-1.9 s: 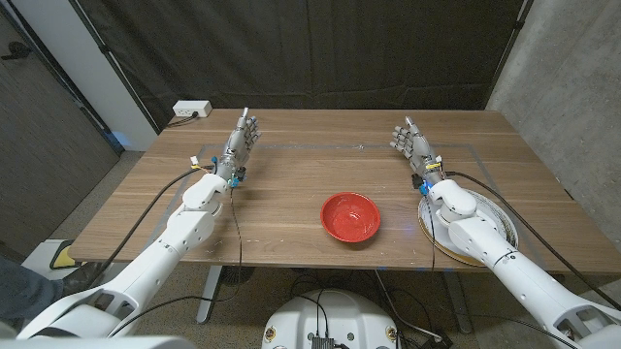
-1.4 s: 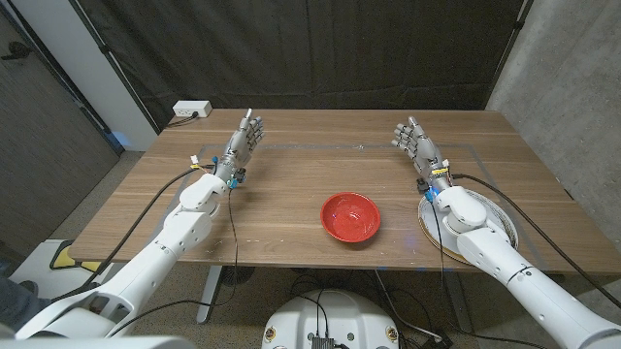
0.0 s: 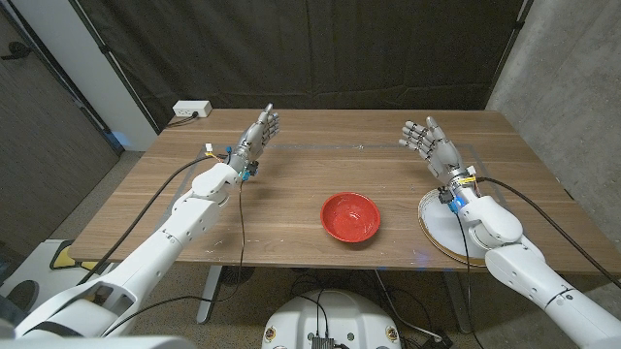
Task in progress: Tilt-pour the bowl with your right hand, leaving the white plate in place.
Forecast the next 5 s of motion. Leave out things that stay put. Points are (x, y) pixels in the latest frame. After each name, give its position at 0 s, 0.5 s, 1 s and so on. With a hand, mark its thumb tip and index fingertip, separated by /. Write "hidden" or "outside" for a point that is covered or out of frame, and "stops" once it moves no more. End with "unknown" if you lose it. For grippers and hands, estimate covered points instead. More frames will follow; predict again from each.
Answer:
left robot hand: (271, 105)/(277, 114) (272, 105)/(279, 115) (274, 105)/(282, 115) (272, 106)/(282, 116) (265, 108)/(276, 117) (259, 103)/(270, 113) (259, 97)/(269, 105) (260, 96)/(269, 104) (261, 98)/(271, 106) (264, 100)/(273, 107) (265, 101)/(274, 108)
right robot hand: (429, 118)/(407, 123) (427, 125)/(406, 128) (426, 132)/(405, 134) (416, 141)/(400, 140) (402, 155)/(391, 150) (396, 171)/(390, 160) (392, 190)/(393, 169) (390, 203)/(395, 174) (382, 216)/(387, 181) (384, 227)/(384, 191) (382, 232)/(377, 198)

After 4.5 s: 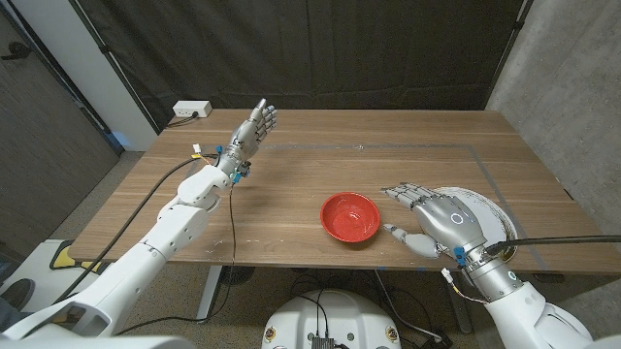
left robot hand: (264, 100)/(273, 107) (265, 101)/(274, 108) (265, 103)/(274, 110) (262, 107)/(272, 115) (256, 112)/(267, 119) (252, 114)/(263, 121) (248, 115)/(260, 123) (246, 117)/(259, 124) (245, 119)/(257, 126) (243, 121)/(255, 128) (241, 122)/(253, 130)
right robot hand: (384, 227)/(384, 191) (382, 232)/(377, 198) (378, 236)/(370, 205) (373, 240)/(361, 212) (369, 245)/(355, 217) (365, 246)/(352, 220) (363, 246)/(351, 223) (362, 244)/(350, 227) (360, 243)/(349, 232) stops

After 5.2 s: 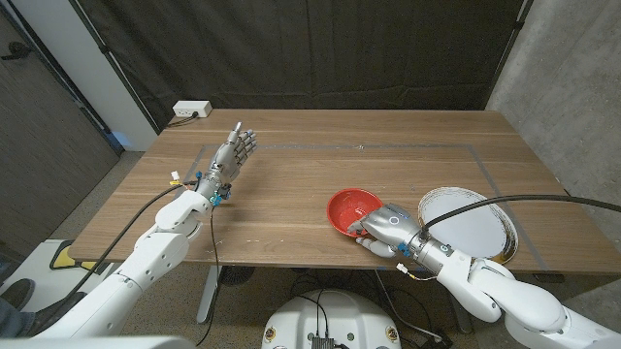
red bowl: (355, 213) (359, 212) (362, 211) (365, 210) (366, 205) (368, 199) (376, 194) (387, 188) (401, 186) (416, 184) (428, 184)
left robot hand: (240, 123)/(252, 131) (238, 122)/(251, 130) (234, 120)/(247, 128) (234, 119)/(247, 127) (234, 118)/(247, 125) (234, 116)/(247, 124) (236, 111)/(250, 119) (241, 103)/(253, 112) (247, 95)/(258, 105) (257, 91)/(266, 101) (266, 88)/(273, 98)
right robot hand: (357, 240)/(348, 231) (357, 239)/(350, 230) (359, 238)/(352, 228) (361, 232)/(355, 222) (361, 224)/(356, 215) (362, 219)/(358, 209) (367, 213)/(364, 203) (377, 206)/(375, 196) (391, 203)/(391, 192) (406, 203)/(407, 190) (419, 202)/(421, 190)

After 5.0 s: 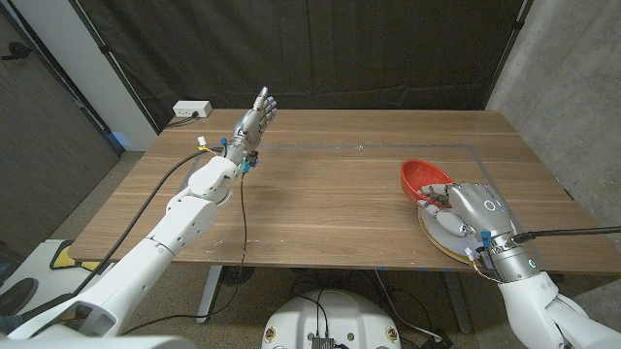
red bowl: (428, 184) (434, 185) (440, 188) (443, 189) (447, 189) (452, 190) (458, 191) stops
left robot hand: (266, 88)/(273, 98) (276, 88)/(281, 98) (281, 86)/(287, 95) (284, 85)/(289, 94) (287, 84)/(292, 93) (290, 84)/(294, 94) stops
right robot hand: (419, 202)/(421, 190) (425, 203)/(428, 190) (431, 203)/(435, 191) (437, 202)/(442, 190) (444, 200)/(451, 190) (454, 198)/(462, 189) (461, 197)/(470, 188) (465, 196)/(475, 188) (470, 195)/(480, 187) (473, 193)/(483, 186) (475, 192)/(484, 187)

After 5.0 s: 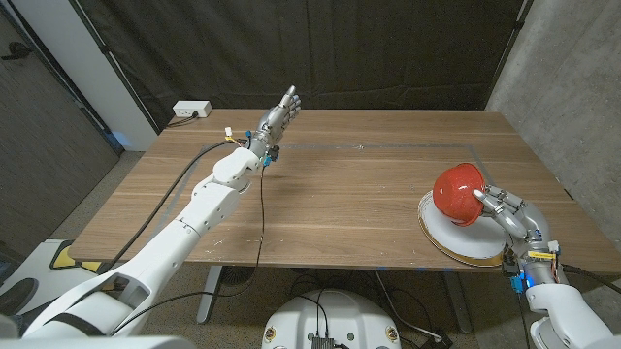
red bowl: (460, 194) (461, 196) (451, 193) (438, 188) (426, 184) (396, 178) (375, 172) (358, 172) (349, 177) (348, 184) (351, 191)
left robot hand: (293, 86)/(298, 96) (291, 88)/(295, 97) (289, 88)/(293, 97) (285, 87)/(291, 96) (282, 86)/(288, 96) (278, 86)/(286, 97) (273, 86)/(283, 96) (268, 87)/(280, 98) (264, 91)/(277, 100) stops
right robot hand: (475, 192)/(484, 187) (477, 193)/(486, 189) (464, 192)/(472, 186) (446, 191)/(454, 182) (429, 190)/(437, 178) (395, 188)/(399, 176) (369, 188)/(370, 176) (352, 194)/(351, 183) (343, 203)/(341, 193) (342, 211)/(339, 201) (345, 217)/(341, 207)

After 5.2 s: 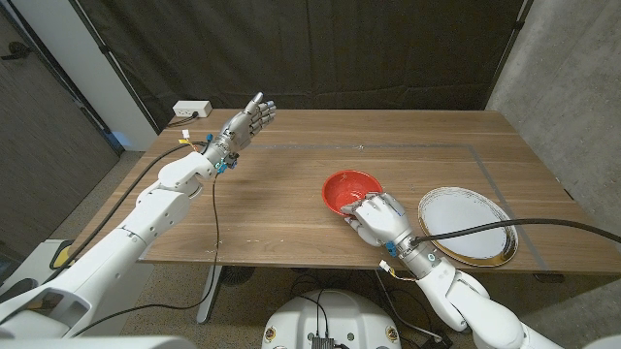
left robot hand: (261, 93)/(274, 103) (263, 95)/(275, 105) (265, 97)/(276, 106) (265, 97)/(277, 107) (266, 97)/(277, 107) (264, 96)/(277, 106) (262, 96)/(276, 106) (262, 96)/(276, 106) (259, 96)/(273, 105) (251, 93)/(265, 102) (244, 93)/(260, 101)
right robot hand: (345, 219)/(342, 209) (349, 223)/(344, 214) (350, 226)/(347, 216) (347, 229)/(346, 214) (343, 233)/(344, 208) (341, 228)/(344, 201) (342, 207)/(349, 185) (358, 175)/(366, 161) (383, 146)/(386, 143) (405, 127)/(401, 135) (415, 120)/(403, 128)

